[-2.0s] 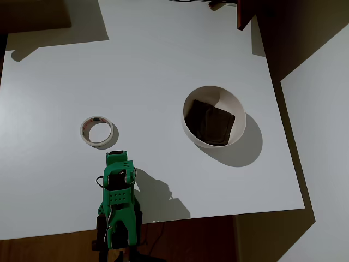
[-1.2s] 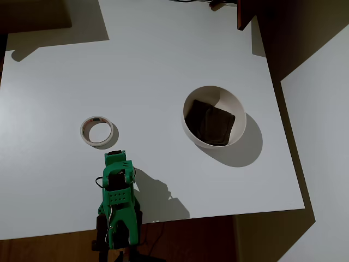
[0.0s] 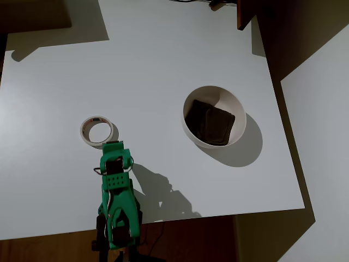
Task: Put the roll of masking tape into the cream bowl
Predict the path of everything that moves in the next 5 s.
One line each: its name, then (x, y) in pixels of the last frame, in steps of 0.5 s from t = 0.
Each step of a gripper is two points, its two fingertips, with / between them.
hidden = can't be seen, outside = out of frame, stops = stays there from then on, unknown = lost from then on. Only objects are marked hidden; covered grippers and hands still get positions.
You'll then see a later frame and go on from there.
roll of masking tape: (97, 132) (97, 132) (97, 132) (97, 132) (97, 131) (97, 131) (97, 130) (97, 130) (98, 131) (101, 123) (112, 117)
gripper: (115, 149)/(115, 149) (107, 143)/(107, 142) (102, 144)/(101, 135) (103, 143)/(103, 135) (103, 143)/(103, 135) (103, 139)/(103, 129) (105, 143)/(104, 135) (102, 145)/(102, 138) (101, 146)/(101, 144) (103, 138)/(103, 136) (113, 132)/(113, 130)

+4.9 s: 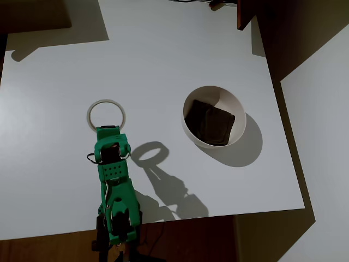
roll of masking tape: (106, 117) (133, 117) (179, 115) (216, 118) (224, 121) (220, 121) (214, 123) stops
gripper: (109, 133)/(109, 131) (131, 132)/(132, 130) (170, 128)/(171, 127) (206, 128)/(208, 127) (215, 128)/(217, 127) (214, 127)/(219, 123) (214, 126)/(219, 123) (211, 118)/(211, 118) (173, 104)/(173, 104) (125, 112)/(125, 112) (116, 139)/(116, 139)

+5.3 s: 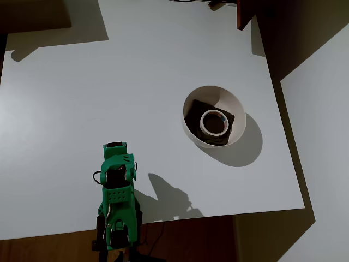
gripper: (117, 146)/(117, 146) (118, 153)/(118, 153) (118, 156)/(118, 156) stops

